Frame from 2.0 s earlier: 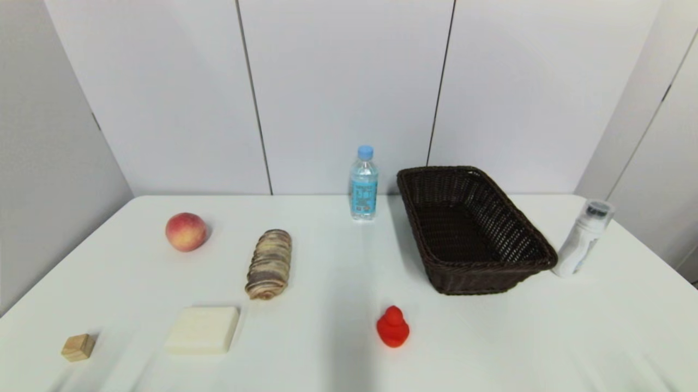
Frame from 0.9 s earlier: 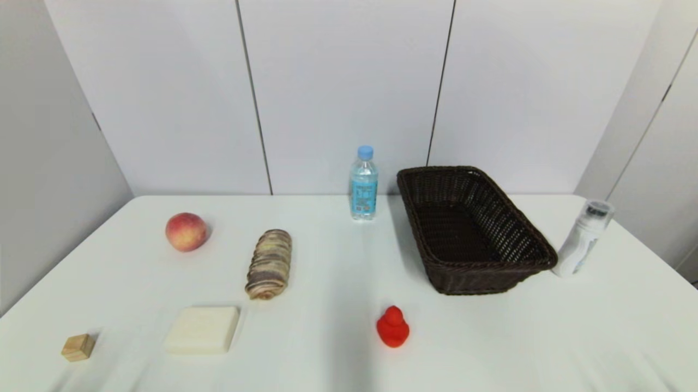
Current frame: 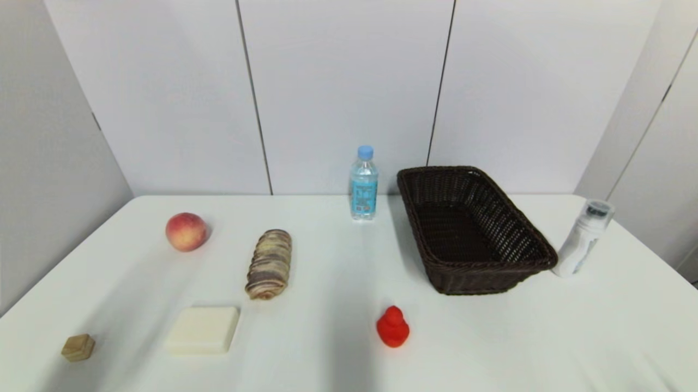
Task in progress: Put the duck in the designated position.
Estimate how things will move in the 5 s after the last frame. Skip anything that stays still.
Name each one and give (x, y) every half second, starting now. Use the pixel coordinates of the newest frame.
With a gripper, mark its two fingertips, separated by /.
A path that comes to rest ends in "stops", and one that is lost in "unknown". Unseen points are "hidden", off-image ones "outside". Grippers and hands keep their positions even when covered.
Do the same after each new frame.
robot's left gripper: outside outside/(42, 75) outside (464, 68)/(584, 115) (428, 128)/(516, 163) (356, 176)/(430, 188) (355, 266)/(430, 274) (381, 324)/(464, 340) (362, 330)/(436, 345) (366, 318)/(435, 327) (357, 313)/(422, 326)

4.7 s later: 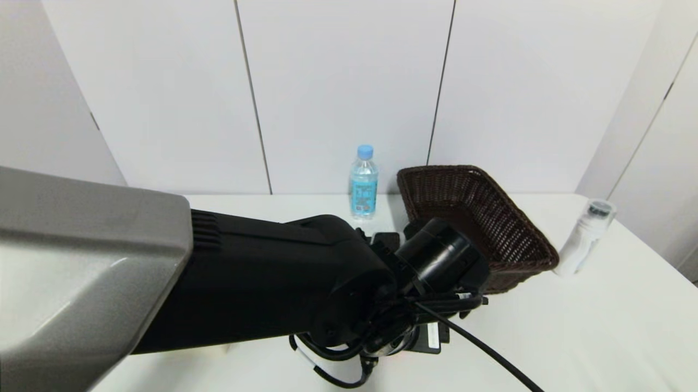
robot's left gripper: (364, 320)/(432, 329) (357, 313)/(420, 326) (361, 314)/(423, 327) (362, 316)/(424, 329) (361, 315)/(424, 328) (359, 312)/(424, 325) (359, 319)/(424, 333) (363, 324)/(423, 338) (378, 327)/(406, 334) (380, 310)/(408, 316) (337, 214)/(363, 212)

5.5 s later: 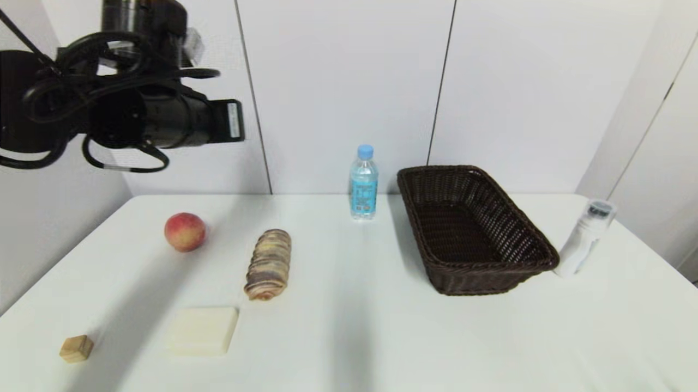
red rubber duck: hidden (185, 122) (195, 165) (203, 205) (207, 231) (210, 254) (213, 259) stops
robot's left gripper: (219, 130)/(242, 129) (179, 120)/(198, 123) (196, 166)/(212, 169) (200, 213)/(215, 215) (203, 246)/(218, 249) (207, 257)/(221, 260) (205, 262)/(227, 266) (202, 236)/(235, 242) (180, 152)/(222, 160) (88, 72)/(151, 87) outside/(61, 200)

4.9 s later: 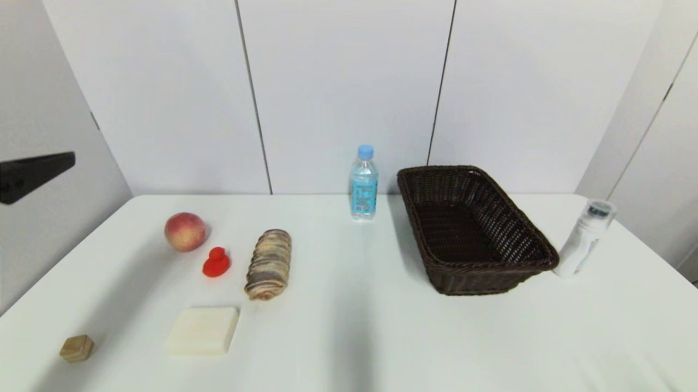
robot's left gripper: outside/(76, 154) outside/(58, 328) outside outside stops

